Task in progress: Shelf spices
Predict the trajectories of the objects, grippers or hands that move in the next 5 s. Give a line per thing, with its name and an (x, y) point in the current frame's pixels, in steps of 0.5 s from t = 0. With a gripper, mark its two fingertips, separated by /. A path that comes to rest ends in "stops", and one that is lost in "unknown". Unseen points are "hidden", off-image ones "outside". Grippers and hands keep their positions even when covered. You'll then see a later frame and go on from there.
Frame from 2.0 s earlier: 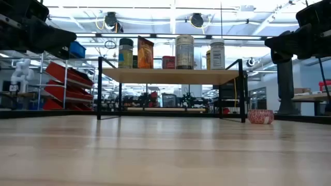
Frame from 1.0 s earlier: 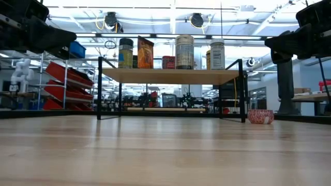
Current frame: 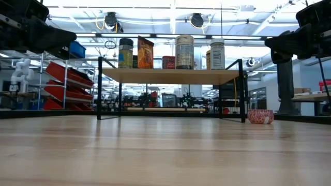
robot's left gripper: (76, 38)/(75, 38) (76, 38)/(75, 38) (76, 38)/(75, 38) (76, 38)/(75, 38) (76, 38)/(75, 38) (76, 38)/(75, 38) (76, 38)/(75, 38) (76, 38)/(75, 38) (76, 38)/(75, 38) (78, 28)/(77, 28) outside
robot's right gripper: (264, 43)/(264, 43) (264, 44)/(264, 44) (264, 43)/(264, 43) (264, 43)/(264, 43) (264, 43)/(264, 43) (264, 42)/(264, 42) (264, 25)/(264, 25) outside outside outside outside

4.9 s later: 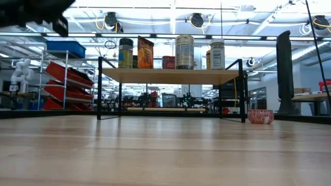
robot's right gripper: outside outside outside outside outside (246, 9)/(247, 13) (229, 19)/(234, 24) (227, 12)/(230, 21) (222, 28)/(224, 35) (217, 39)/(221, 44) (215, 42)/(218, 48)

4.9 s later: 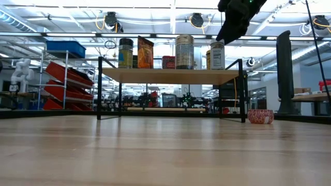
bagel seasoning jar with white lid: (218, 54) (218, 54) (217, 54) (219, 51) (221, 46) hidden hidden hidden (279, 12) (286, 46) (283, 75)
robot's right gripper: (217, 40)/(219, 46) (212, 51)/(215, 55) (214, 52)/(216, 55) (216, 52)/(217, 54) (219, 20)/(219, 27) outside outside outside outside/(269, 4) (294, 47)/(273, 58) (280, 68)/(261, 73)

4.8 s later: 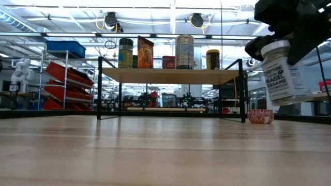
bagel seasoning jar with white lid: (285, 73) (280, 78) (275, 83) (275, 87) (281, 97) (282, 99) stops
robot's right gripper: (285, 65)/(266, 72) (279, 79)/(259, 81) (279, 78)/(258, 80) (280, 81)/(259, 82) (286, 92)/(265, 92) (291, 95)/(266, 95) (283, 77)/(259, 79) (276, 27)/(260, 43) (307, 32)/(295, 47) (287, 60)/(284, 66) (279, 61)/(281, 68)

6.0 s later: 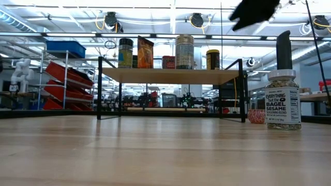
tall spice jar with beige lid: (185, 52) (185, 52) (185, 52) (185, 52) (185, 52) (184, 52) (183, 52) (185, 45) (192, 12) hidden hidden
robot's left gripper: outside (171, 11)/(174, 4) (172, 25)/(179, 15) (173, 36)/(181, 31) (174, 36)/(182, 30) (168, 14)/(174, 4) (167, 16)/(173, 6) (166, 13)/(172, 3) outside outside outside
robot's right gripper: (229, 20)/(232, 29) (221, 11)/(222, 19) (221, 6)/(223, 14) (220, 7)/(221, 16) (192, 28)/(197, 32) (178, 41)/(183, 46) (177, 44)/(181, 48) (179, 35)/(182, 40) outside/(185, 8) outside outside

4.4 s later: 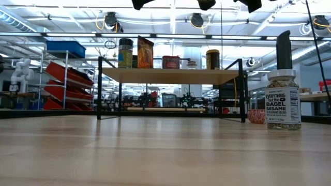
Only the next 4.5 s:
tall spice jar with beige lid: hidden hidden hidden hidden hidden hidden (207, 3) (185, 8) (190, 21) (190, 59)
robot's right gripper: outside outside outside outside outside outside outside outside outside/(172, 15) (183, 38)/(168, 56)

